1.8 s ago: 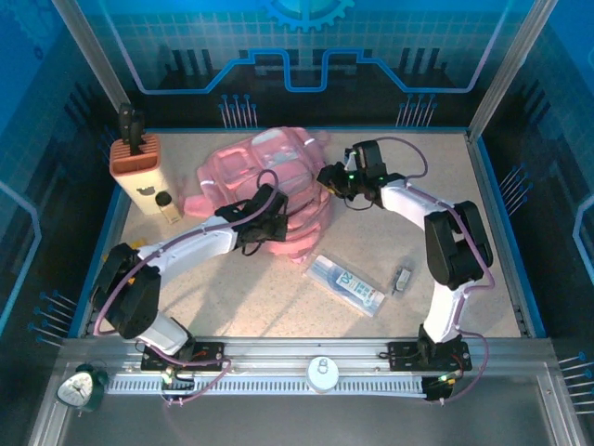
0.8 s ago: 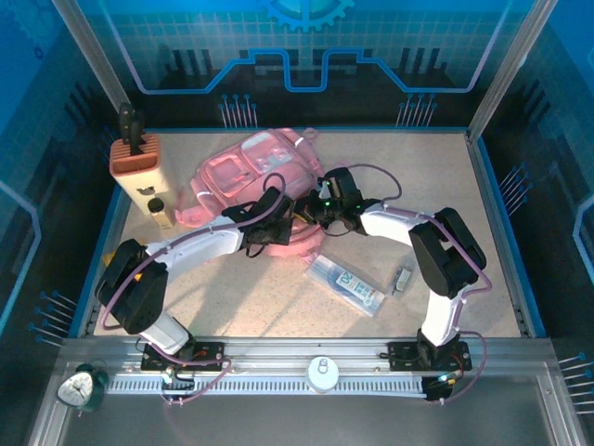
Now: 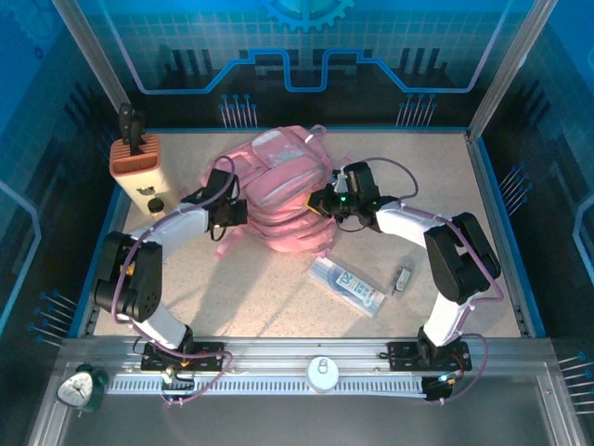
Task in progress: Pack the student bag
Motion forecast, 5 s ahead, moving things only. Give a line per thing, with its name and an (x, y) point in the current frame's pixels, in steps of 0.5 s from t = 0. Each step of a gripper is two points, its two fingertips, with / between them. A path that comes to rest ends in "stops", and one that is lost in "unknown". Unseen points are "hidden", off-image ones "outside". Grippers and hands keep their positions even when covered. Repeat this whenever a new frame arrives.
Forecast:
clear plastic stationery pack: (346, 285) (346, 285) (346, 285) (346, 285) (346, 285) (328, 286) (325, 287) (324, 288) (322, 290) (323, 289) (335, 277)
robot's left gripper: (236, 214)/(237, 214) (237, 206)/(237, 206) (236, 204)/(236, 204) (223, 216)/(239, 211) (269, 259)/(283, 255) (269, 270)/(282, 265) (279, 282)/(290, 277) (300, 279)/(305, 277) (297, 284)/(299, 284) (299, 284)/(299, 284) (288, 283)/(296, 280)
robot's right gripper: (308, 204)/(308, 204) (307, 204)/(307, 205) (312, 198)/(313, 198) (314, 212)/(326, 219) (336, 276)/(353, 278) (308, 290)/(326, 291) (318, 274)/(338, 276) (340, 291)/(362, 292) (330, 297)/(346, 297) (328, 300)/(336, 300) (335, 295)/(335, 295)

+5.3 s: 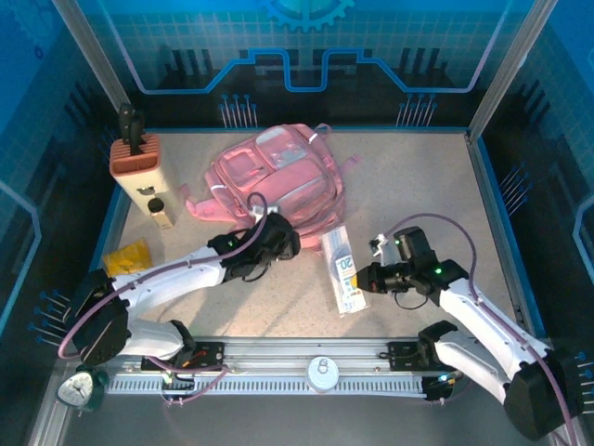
pink backpack: (276, 187) (276, 187) (276, 188) (284, 195) (291, 200) (298, 206) (310, 216) (319, 223) (324, 224) (322, 219) (318, 213)
clear plastic stationery pack: (343, 270) (359, 248) (355, 242) (327, 213) (308, 195) hidden hidden hidden hidden hidden hidden
robot's left gripper: (275, 242)/(293, 240) (287, 200)/(305, 211) (296, 196)/(297, 196) (296, 173)/(296, 173) (299, 171)/(299, 172) (270, 189)/(286, 189) (254, 213)/(266, 206) (263, 216)/(271, 210) (279, 216)/(282, 213) (269, 210)/(269, 209) (263, 225)/(264, 225)
robot's right gripper: (354, 282)/(354, 282) (368, 261)/(368, 261) (365, 255)/(365, 255) (334, 229)/(334, 229) (307, 196)/(316, 200) (332, 223)/(347, 226) (341, 239)/(358, 243) (357, 255)/(372, 259) (360, 258)/(374, 262) (365, 252)/(381, 257) (353, 196)/(369, 201)

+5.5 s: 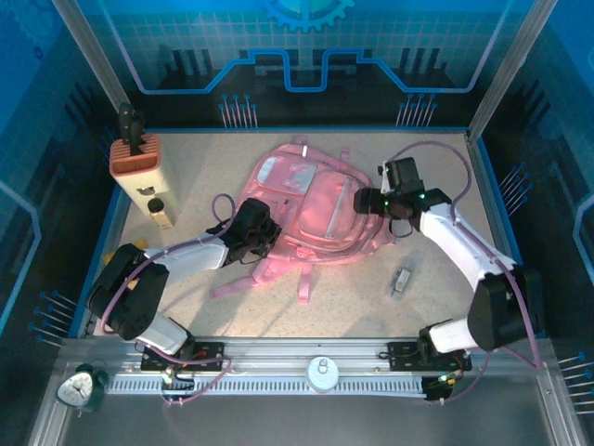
robot's left gripper: (278, 232)/(279, 232) (284, 230)/(284, 230) (288, 230)/(288, 230) (290, 228)/(290, 228) (292, 227)/(292, 227) (291, 227)/(292, 226) (289, 226)/(289, 226) (284, 224)/(284, 224) (284, 225)/(284, 225) (282, 221)/(282, 221) (271, 194)/(272, 193)
robot's right gripper: (359, 202)/(384, 205) (306, 250)/(330, 249) (299, 243)/(325, 248) (309, 241)/(330, 247) (313, 243)/(326, 246) (316, 245)/(321, 245) (316, 245)/(318, 245) (323, 251)/(331, 250) (321, 254)/(327, 252) (328, 253)/(328, 253) (319, 250)/(319, 250)

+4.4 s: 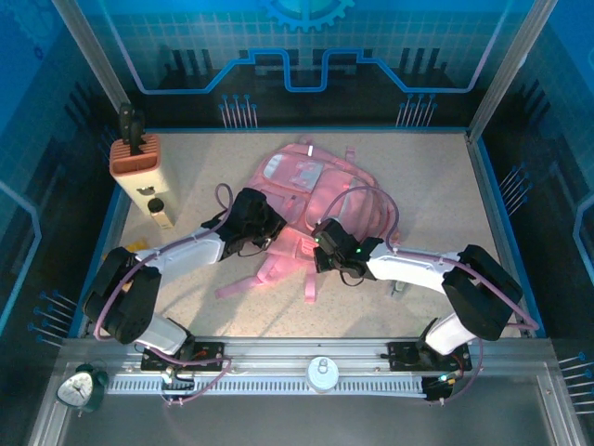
pink backpack: (315, 204) (316, 200) (318, 203) (318, 204) (309, 209) (312, 210) (314, 210) (312, 210) (307, 210) (302, 211) (296, 211)
robot's left gripper: (283, 224)/(283, 224) (274, 200)/(274, 200) (273, 225)/(282, 215) (300, 239)/(301, 238) (269, 222)/(269, 222) (251, 199)/(260, 190) (278, 241)/(288, 229) (293, 241)/(293, 241) (268, 228)/(268, 228) (256, 226)/(256, 226) (243, 228)/(253, 221)
robot's right gripper: (324, 253)/(324, 253) (331, 251)/(331, 251) (309, 254)/(309, 253) (310, 257)/(310, 256) (343, 247)/(343, 247) (309, 256)/(310, 256) (307, 257)/(307, 257) (310, 259)/(310, 259) (335, 247)/(336, 246) (344, 233)/(345, 232) (337, 230)/(353, 228)

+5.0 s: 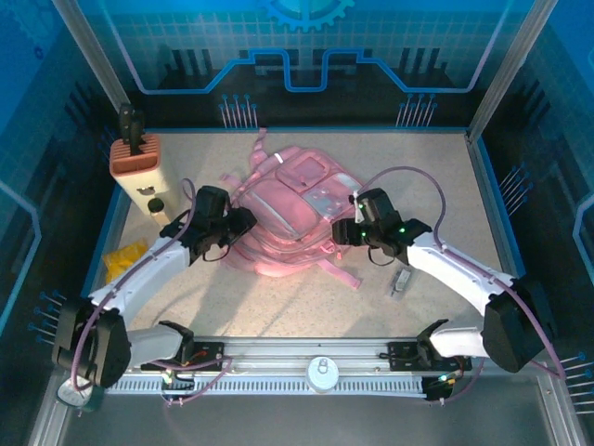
robot's left gripper: (243, 229)/(253, 221) (256, 240)/(277, 232) (261, 244)/(291, 237) (257, 246)/(290, 236) (263, 255)/(296, 245) (266, 250)/(298, 238) (269, 248)/(289, 239) (266, 251)/(281, 244) (272, 250)/(282, 245) (271, 247)/(272, 247) (268, 240)/(268, 240)
robot's right gripper: (337, 230)/(354, 228) (323, 216)/(341, 218) (311, 219)/(323, 221) (310, 219)/(311, 219) (302, 222)/(302, 222) (301, 221)/(301, 221) (300, 219)/(300, 219) (300, 219)/(300, 219) (299, 219)/(300, 219) (303, 217)/(303, 217) (309, 210)/(309, 211)

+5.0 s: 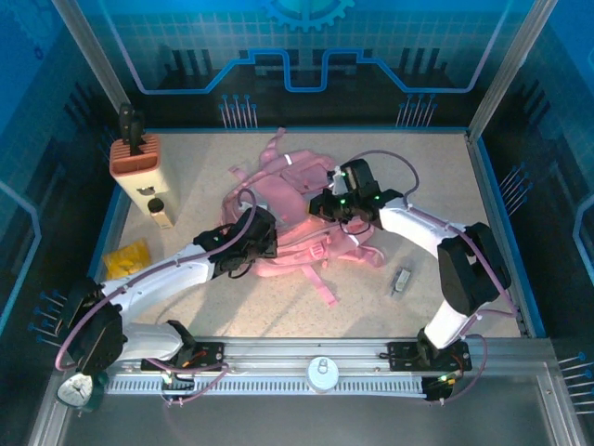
robot's left gripper: (269, 240)/(269, 240) (309, 247)/(309, 247) (309, 246)/(310, 246) (300, 246)/(300, 246) (265, 239)/(266, 239) (306, 241)/(306, 241) (310, 239)/(310, 239) (305, 244)/(305, 244) (277, 240)/(278, 240) (261, 231)/(265, 232) (267, 241)/(283, 243)
robot's right gripper: (309, 210)/(309, 210) (318, 182)/(328, 185) (321, 223)/(334, 230) (319, 227)/(319, 227) (327, 221)/(327, 221) (327, 185)/(337, 189) (322, 220)/(335, 229) (321, 221)/(325, 224) (335, 210)/(335, 210) (324, 211)/(327, 213) (358, 225)/(379, 230)

